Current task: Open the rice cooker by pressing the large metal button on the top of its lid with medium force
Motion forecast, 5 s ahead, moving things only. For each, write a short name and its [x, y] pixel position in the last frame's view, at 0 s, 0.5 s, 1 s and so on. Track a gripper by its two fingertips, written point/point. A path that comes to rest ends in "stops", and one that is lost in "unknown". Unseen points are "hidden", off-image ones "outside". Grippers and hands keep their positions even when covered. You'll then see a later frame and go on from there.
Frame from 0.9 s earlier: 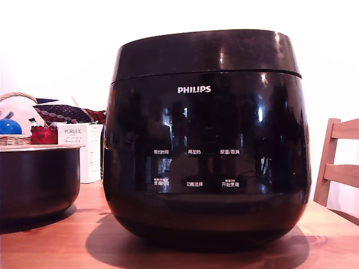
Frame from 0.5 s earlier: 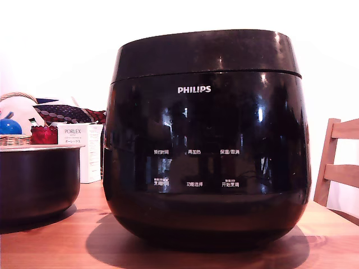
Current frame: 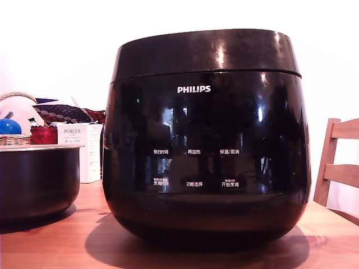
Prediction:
black rice cooker lid: [206, 53] [206, 53] [206, 53] [206, 53] [206, 53] [206, 53] [206, 53] [206, 54] [206, 54] [206, 51] [206, 40]
black robot gripper: outside outside outside outside outside outside [204, 39]/[212, 36] [201, 39]/[209, 37] [202, 40]/[211, 37] [206, 36]/[215, 34] [189, 15]/[197, 13]

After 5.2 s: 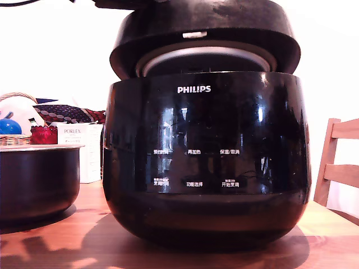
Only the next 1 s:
black rice cooker lid: [205, 36] [205, 30] [208, 27]
black robot gripper: [183, 8]/[191, 6] [158, 7]/[165, 5] outside

